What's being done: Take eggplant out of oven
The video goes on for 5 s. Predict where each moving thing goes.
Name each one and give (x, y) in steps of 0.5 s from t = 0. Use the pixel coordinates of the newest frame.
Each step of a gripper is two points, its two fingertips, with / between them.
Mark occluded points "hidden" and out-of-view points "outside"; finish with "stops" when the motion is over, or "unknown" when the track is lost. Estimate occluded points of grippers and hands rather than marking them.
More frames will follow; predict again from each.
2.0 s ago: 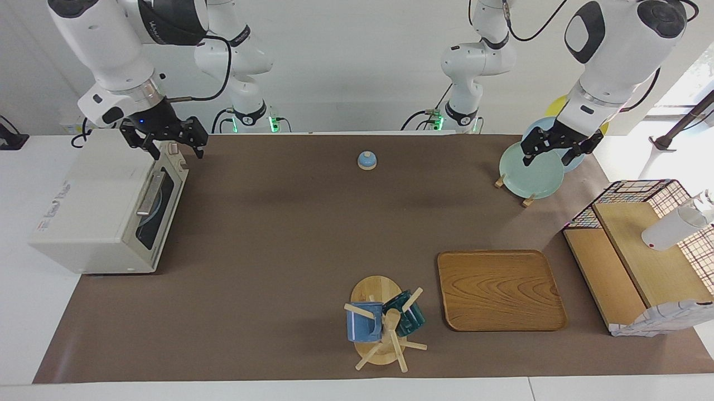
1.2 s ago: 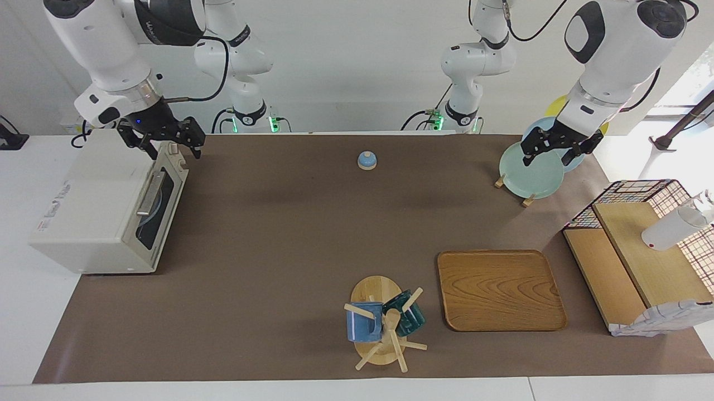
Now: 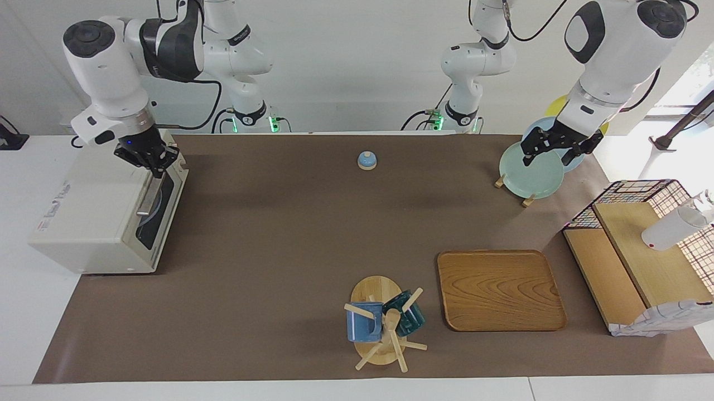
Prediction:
oven door with glass window: (160, 211) (160, 211) (160, 211) (160, 211) (165, 211) (180, 214) (189, 220) (193, 223) stops
light blue plate: hidden hidden hidden hidden (142, 205) (147, 205) (151, 205) (156, 205) (160, 207) stops
robot's right gripper: (156, 177)/(157, 177) (146, 185)/(146, 185) (148, 186)/(148, 186) (152, 190)/(152, 190) (169, 193)/(170, 193) (205, 210)/(205, 210) (220, 224)/(220, 224) (229, 229)/(229, 229) (222, 218)/(229, 218) (179, 205)/(198, 207) (180, 208)/(195, 210)

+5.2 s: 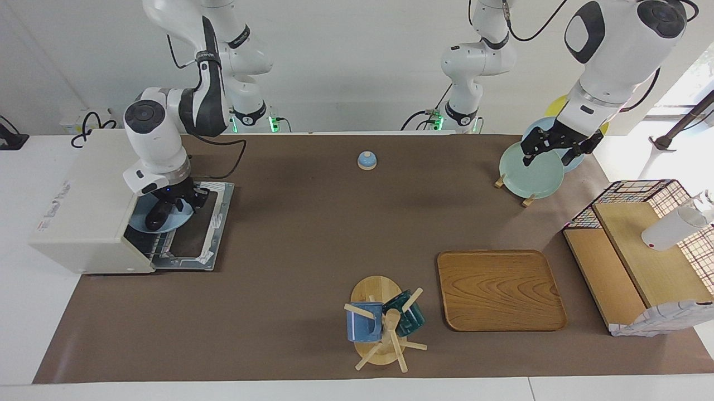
light blue plate: (161, 208) (160, 209) (166, 211) (232, 210) (343, 208) (359, 217) (366, 223) stops
dark purple eggplant: (162, 209) (162, 211) (167, 212) (226, 209) (329, 204) (349, 213) (361, 219) (360, 220) stops
robot's left gripper: (528, 163)/(564, 162) (528, 163)/(564, 162) (528, 163)/(564, 162) (528, 163)/(564, 162) (528, 163)/(564, 162) (528, 163)/(564, 162) (528, 163)/(564, 162) (528, 161)/(564, 160) (522, 161)/(558, 160) (444, 179)/(478, 179) (367, 204)/(399, 209)
robot's right gripper: (182, 210)/(195, 212) (187, 210)/(196, 211) (199, 209)/(199, 209) (302, 199)/(303, 199) (379, 205)/(380, 205) (391, 213)/(391, 213) (390, 211)/(394, 211) (287, 213)/(288, 213) (237, 223)/(237, 223) (229, 228)/(229, 228) (225, 228)/(225, 228)

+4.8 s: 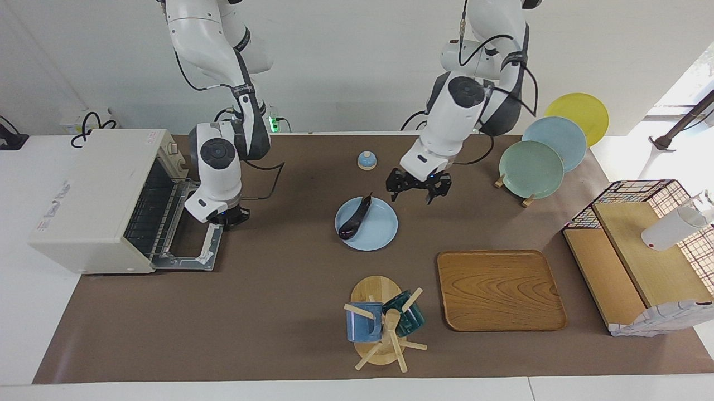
oven door with glass window: (195, 225) (186, 218) (166, 211) (161, 211) stops
dark purple eggplant: (355, 218) (355, 218) (355, 218) (355, 218) (356, 220) (376, 224) (428, 234) (489, 252) (505, 280) stops
robot's left gripper: (395, 201)/(426, 203) (343, 200)/(372, 210) (344, 207)/(371, 218) (345, 213)/(371, 223) (354, 219)/(365, 224) (360, 221)/(370, 225) (421, 227)/(432, 229) (488, 250)/(499, 250) (499, 277)/(509, 276) (496, 277)/(513, 276) (512, 272)/(542, 270)
robot's right gripper: (226, 228)/(226, 228) (213, 218)/(213, 218) (170, 199)/(170, 199) (159, 189)/(159, 189) (151, 178)/(159, 177) (141, 168)/(179, 163) (147, 168)/(187, 163) (152, 170)/(191, 164) (153, 170)/(192, 164) (147, 169)/(187, 164) (145, 167)/(185, 162)

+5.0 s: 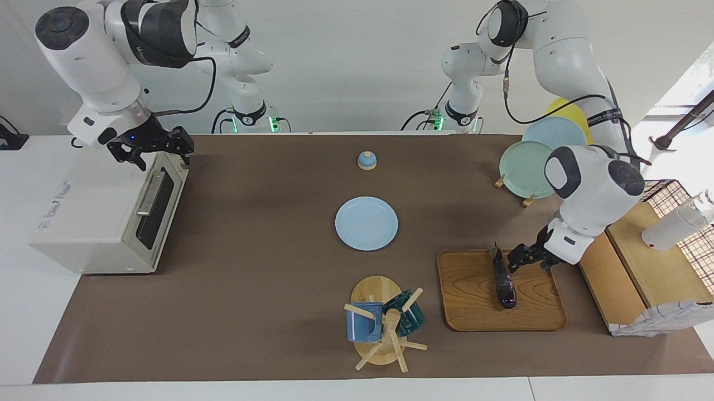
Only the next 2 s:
robot's left gripper: (514, 271)/(543, 268) (542, 207)/(575, 204) (542, 152)/(577, 148) (528, 156)/(562, 152) (530, 152)/(565, 149)

